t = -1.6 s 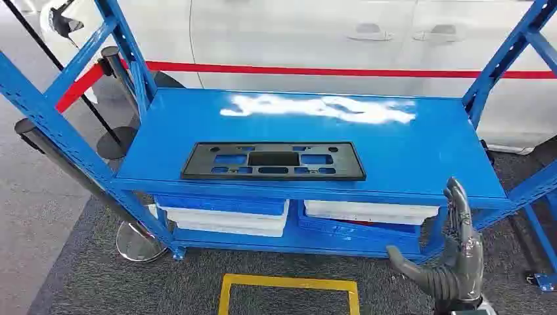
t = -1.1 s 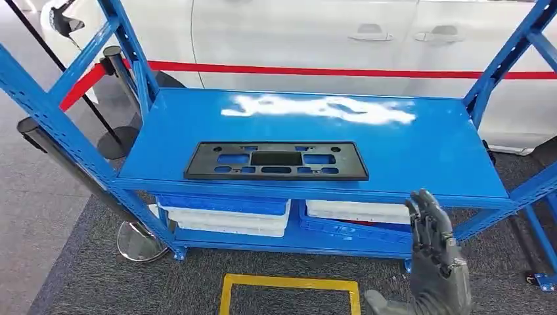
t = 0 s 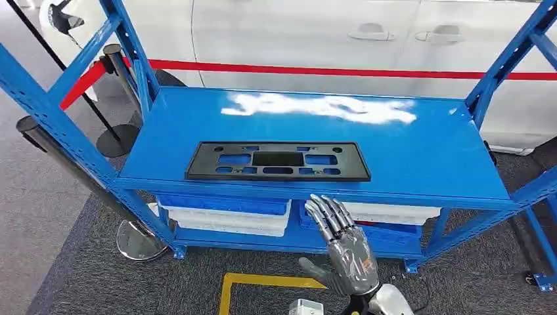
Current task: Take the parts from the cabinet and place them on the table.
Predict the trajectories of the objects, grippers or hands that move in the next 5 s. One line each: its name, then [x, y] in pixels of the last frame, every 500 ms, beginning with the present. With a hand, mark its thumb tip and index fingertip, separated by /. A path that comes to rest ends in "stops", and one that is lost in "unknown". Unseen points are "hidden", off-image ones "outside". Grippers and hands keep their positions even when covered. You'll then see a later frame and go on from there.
black license plate holder: [278, 161] [285, 165] [291, 169] [290, 180] [292, 192] [294, 196] [287, 196] [293, 187] [299, 182] [337, 153] [395, 126]
right robot hand: [302, 260]/[308, 204] [284, 250]/[280, 200] [266, 241]/[252, 196] [265, 236]/[243, 194] [278, 224]/[258, 185] [285, 216]/[266, 177] [286, 210]/[265, 169] [296, 203]/[282, 178] [304, 198]/[295, 183] [317, 189]/[324, 175] [338, 190]/[363, 179]

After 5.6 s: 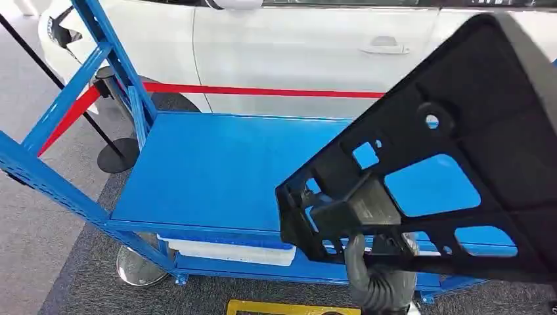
black license plate holder: [418, 178] [409, 226] [416, 233] [422, 240] [422, 241] [422, 242] [422, 244] [421, 244] [421, 245] [416, 241] [405, 238]
right robot hand: [358, 237]/[376, 226] [366, 277]/[381, 268] [372, 280]/[387, 271] [377, 283]/[392, 274] [379, 285]/[394, 275] [382, 287]/[397, 276] [385, 288]/[399, 277] [385, 287]/[399, 276] [384, 288]/[398, 277] [379, 285]/[393, 274] [371, 282]/[385, 271]

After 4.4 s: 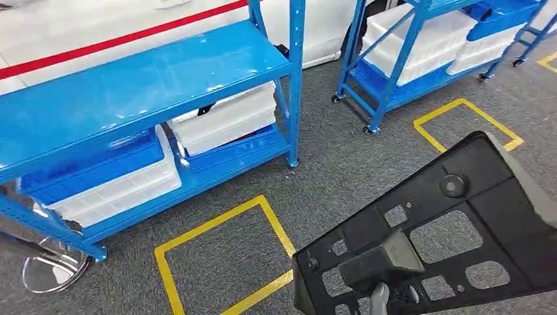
black license plate holder: [418, 242] [407, 239] [396, 236] [388, 234] [394, 236] [394, 236] [394, 235] [397, 236] [401, 238] [405, 240] [396, 233]
right robot hand: [381, 285]/[395, 275] [372, 283]/[386, 272] [364, 280]/[378, 268] [357, 278]/[371, 266] [357, 278]/[372, 267] [358, 280]/[372, 267] [358, 281]/[372, 267] [360, 281]/[374, 268] [363, 282]/[377, 270] [366, 283]/[380, 271] [361, 278]/[374, 265]

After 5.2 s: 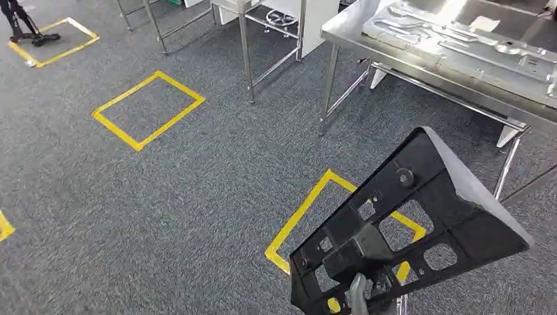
black license plate holder: [396, 231] [398, 237] [400, 236] [403, 226] [413, 184] [386, 168] [344, 184] [334, 170] [327, 164] [326, 157] [360, 124]
right robot hand: [359, 276]/[373, 264] [362, 282]/[375, 268] [367, 281]/[379, 268] [376, 272]/[388, 257] [405, 230]/[414, 208] [394, 207]/[395, 182] [356, 213]/[350, 194] [343, 195]/[332, 176] [333, 187]/[320, 169] [329, 180]/[316, 163] [358, 150]/[348, 130]

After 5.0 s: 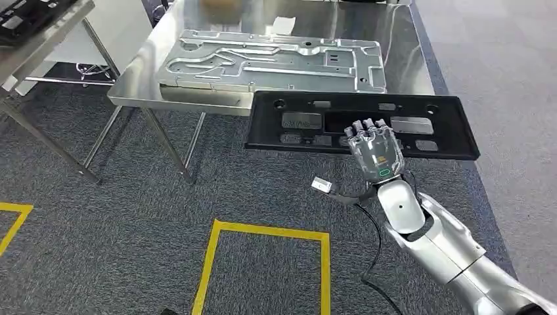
black license plate holder: [360, 124] [366, 142] [359, 143] [287, 127] [278, 108] [301, 116] [324, 126] [345, 142] [356, 149] [359, 146] [358, 140]
right robot hand: [358, 150]/[348, 130] [362, 168]/[352, 149] [359, 165]/[348, 147] [308, 153]/[301, 131] [301, 133]/[291, 108] [313, 133]/[304, 111] [328, 137]/[320, 118] [344, 150]/[338, 132] [352, 161]/[346, 142] [352, 165]/[346, 142] [351, 166]/[344, 140]

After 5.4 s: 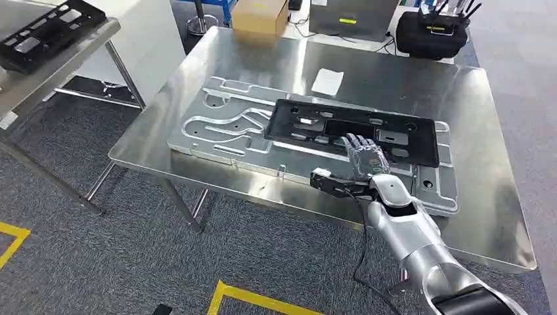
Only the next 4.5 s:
black license plate holder: [352, 132] [351, 113] [347, 94] [339, 71] [331, 50] [328, 38] [331, 28] [353, 26] [397, 34] [459, 47]
right robot hand: [347, 164]/[342, 137] [332, 163]/[336, 124] [307, 163]/[321, 120] [301, 165]/[317, 122] [308, 180]/[324, 138] [348, 245]/[360, 206] [379, 298]/[389, 260] outside outside outside

